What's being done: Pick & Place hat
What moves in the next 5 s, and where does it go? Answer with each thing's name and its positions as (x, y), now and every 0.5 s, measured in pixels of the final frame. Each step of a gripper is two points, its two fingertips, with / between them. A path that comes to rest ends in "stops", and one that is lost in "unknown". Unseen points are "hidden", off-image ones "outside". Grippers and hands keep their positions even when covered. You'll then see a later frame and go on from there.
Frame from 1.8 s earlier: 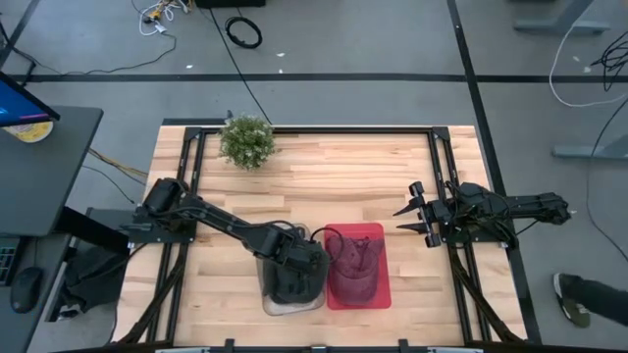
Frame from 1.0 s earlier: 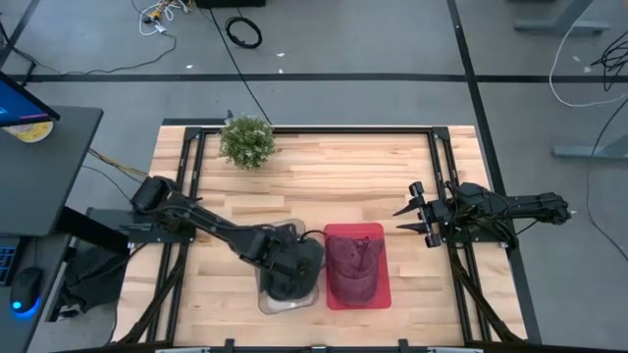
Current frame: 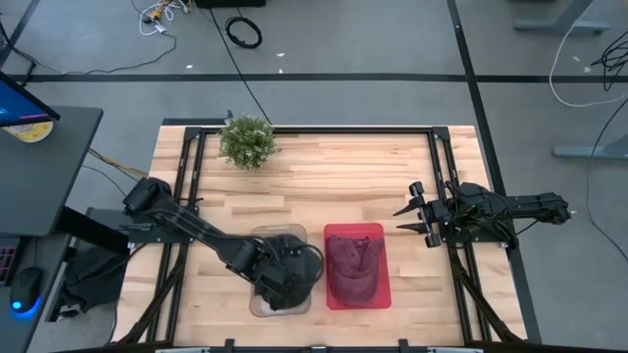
robot's left gripper: (296, 271)/(296, 280) (305, 272)/(304, 280) (307, 272)/(306, 280) (304, 260)/(303, 269) (277, 212)/(280, 220) (258, 194)/(259, 202) (253, 192)/(254, 199) (245, 191)/(246, 199) (245, 200)/(245, 208) stops

